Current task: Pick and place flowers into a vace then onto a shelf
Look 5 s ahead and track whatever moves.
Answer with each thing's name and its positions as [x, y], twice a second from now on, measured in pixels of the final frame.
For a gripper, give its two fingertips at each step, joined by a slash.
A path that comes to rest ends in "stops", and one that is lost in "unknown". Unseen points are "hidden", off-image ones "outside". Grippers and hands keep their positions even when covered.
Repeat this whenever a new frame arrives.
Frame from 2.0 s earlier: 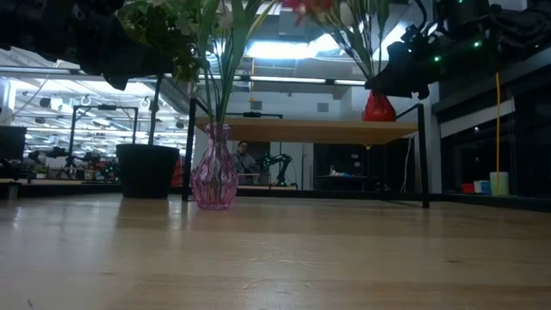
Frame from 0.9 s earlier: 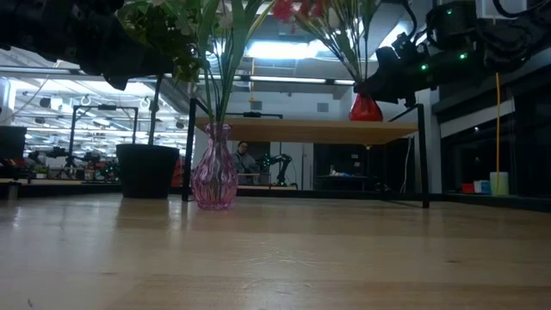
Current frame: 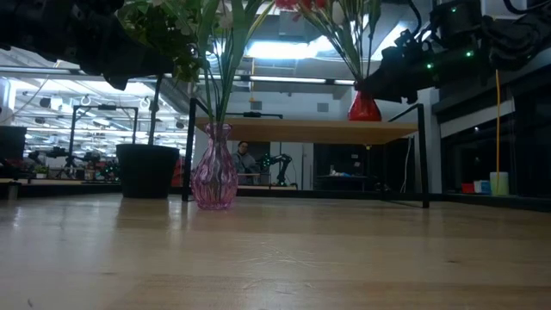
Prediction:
pink glass vase: [215, 171] [215, 171] [215, 171] [215, 171] [215, 171] [215, 171] [216, 171] [218, 171] [218, 171] [219, 146] [219, 118]
robot's left gripper: [174, 67]/[173, 67] [173, 67]/[173, 67] [174, 67]/[173, 67] [173, 67]/[171, 64] [176, 73]/[171, 64] [180, 118]/[179, 110] [212, 137]/[217, 133] [221, 141]/[227, 137] [226, 143]/[230, 140] [226, 142]/[229, 141] [232, 120]/[234, 117]
robot's right gripper: [355, 89]/[364, 96] [363, 85]/[372, 92] [384, 77]/[390, 84] [392, 62]/[392, 62] [395, 72]/[395, 72] [398, 76]/[398, 76] stops

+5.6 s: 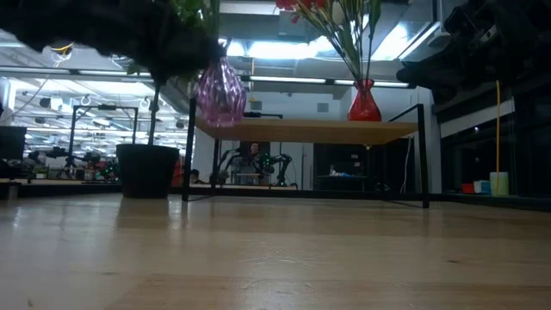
pink glass vase: [220, 87] [240, 60] [247, 69] [251, 80] [256, 89] [260, 97] [260, 99] [259, 99] [257, 97] stops
robot's left gripper: [223, 61]/[224, 54] [245, 31]/[248, 27] [251, 45]/[255, 42] [245, 59]/[250, 56] [260, 73]/[265, 71] [262, 81]/[268, 80] [259, 85]/[266, 83] [257, 84]/[268, 82] [256, 72]/[268, 71] [251, 77]/[261, 76] [248, 78]/[260, 77]

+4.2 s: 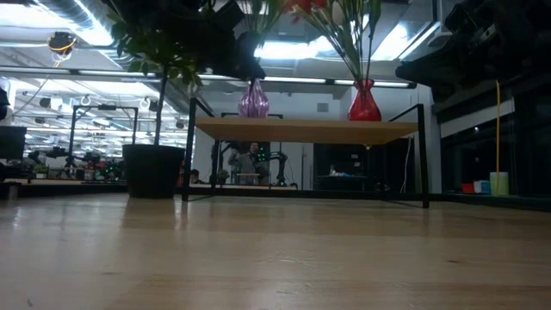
robot's left gripper: [252, 76]/[263, 75] [250, 77]/[261, 77] [248, 78]/[260, 77] [247, 78]/[260, 79] [239, 68]/[251, 68] [246, 40]/[253, 40] outside [179, 1]/[179, 1] [145, 29]/[145, 29] [144, 49]/[143, 49] [152, 60]/[152, 60]
robot's right gripper: [397, 74]/[397, 75] [397, 74]/[397, 74] [397, 74]/[397, 74] [397, 74]/[397, 74] [397, 74]/[397, 75] [397, 74]/[397, 75] [397, 74]/[397, 75] [398, 74]/[397, 75] [400, 69]/[399, 69] [430, 41]/[429, 41] [445, 52]/[445, 52]

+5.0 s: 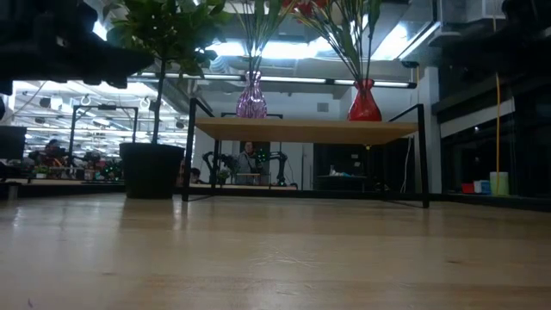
robot's left gripper: [152, 60]/[152, 60] [157, 70]/[157, 70] [158, 80]/[158, 80] stops
robot's right gripper: [445, 52]/[445, 52] [439, 65]/[439, 65] stops

